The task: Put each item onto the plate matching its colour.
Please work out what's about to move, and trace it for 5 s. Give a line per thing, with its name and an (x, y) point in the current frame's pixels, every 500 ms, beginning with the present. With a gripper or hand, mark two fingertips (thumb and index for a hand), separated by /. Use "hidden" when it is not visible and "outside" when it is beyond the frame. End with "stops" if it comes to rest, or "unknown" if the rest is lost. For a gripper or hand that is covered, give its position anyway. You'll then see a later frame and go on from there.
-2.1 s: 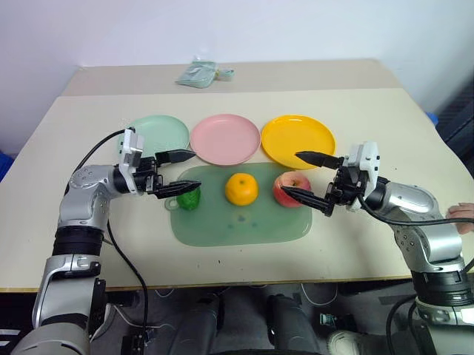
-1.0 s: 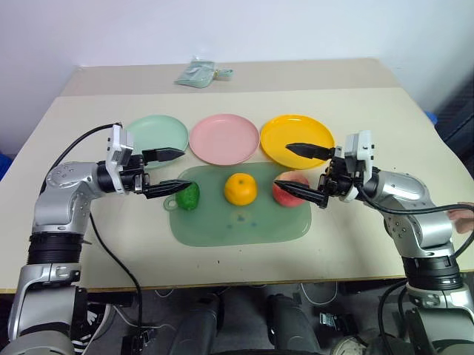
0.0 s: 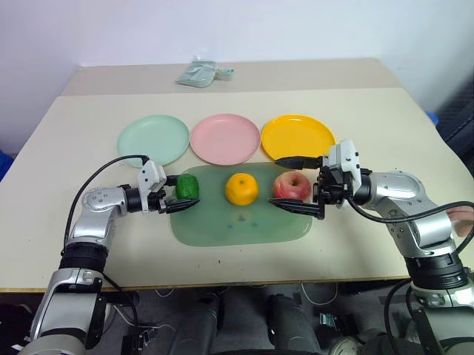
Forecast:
green avocado: (187, 189) (155, 146) (130, 130) (136, 134) (139, 138) (141, 141) stops
left gripper: (190, 178)/(200, 200) (157, 139)/(170, 151) (133, 126)/(147, 130) (149, 131)/(162, 139) (177, 136)/(188, 153) (199, 142)/(209, 167) (200, 153)/(207, 180) (202, 153)/(209, 180) (202, 153)/(210, 180) (211, 157)/(218, 186) (223, 160)/(230, 191)
right gripper: (274, 162)/(268, 200) (272, 147)/(262, 183) (269, 124)/(253, 158) (272, 126)/(255, 157) (276, 134)/(261, 166) (280, 143)/(267, 175) (286, 155)/(274, 186) (285, 161)/(275, 190) (286, 169)/(277, 194) (286, 161)/(275, 187) (286, 152)/(274, 179)

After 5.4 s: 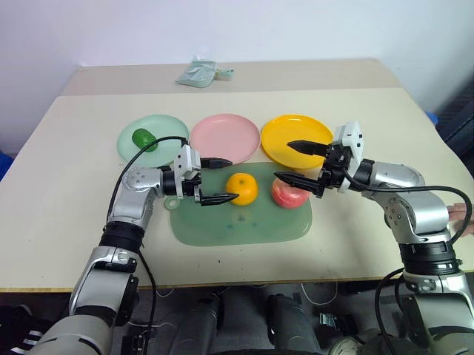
green avocado: (144, 140) (144, 140) (143, 140) (141, 141) (139, 141) (139, 141) (136, 141) (133, 142) (137, 141) (141, 141) (141, 141)
orange: (241, 189) (241, 189) (241, 189) (239, 190) (237, 190) (230, 184) (289, 133) (307, 133) (312, 136) stops
red apple: (291, 189) (291, 189) (290, 189) (287, 189) (285, 189) (284, 189) (284, 189) (284, 189) (285, 189) (287, 189) (264, 164)
left gripper: (233, 163)/(239, 195) (237, 163)/(244, 195) (228, 161)/(236, 193) (214, 161)/(221, 192) (200, 160)/(205, 191) (198, 161)/(203, 192) (197, 151)/(205, 180) (198, 149)/(207, 179) (199, 158)/(205, 189) (199, 169)/(202, 202) (189, 156)/(201, 182)
right gripper: (287, 144)/(273, 173) (287, 144)/(274, 173) (276, 151)/(263, 179) (258, 163)/(247, 190) (240, 175)/(230, 200) (231, 170)/(220, 194) (287, 120)/(275, 137) (310, 104)/(288, 118) (302, 120)/(282, 139) (288, 162)/(277, 187) (267, 146)/(254, 169)
human hand: (458, 235)/(443, 217) (458, 235)/(443, 217) (457, 234)/(442, 216) (455, 233)/(440, 215) (453, 231)/(437, 213) (451, 230)/(436, 212) (451, 229)/(436, 212) (449, 227)/(433, 210) (452, 230)/(437, 212) (453, 231)/(438, 213) (455, 232)/(440, 214)

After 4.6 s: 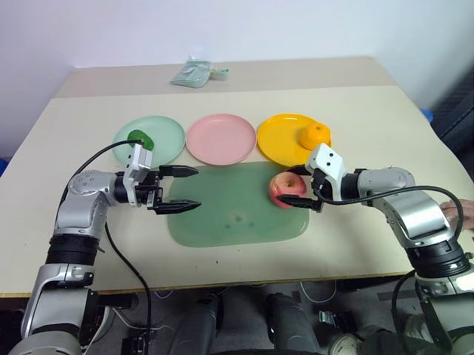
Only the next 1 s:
red apple: (287, 189) (258, 159) (227, 132)
left gripper: (199, 172)/(201, 204) (188, 154)/(202, 180) (184, 145)/(204, 168)
right gripper: (285, 171)/(276, 197) (261, 141)/(247, 163) (230, 118)/(214, 132)

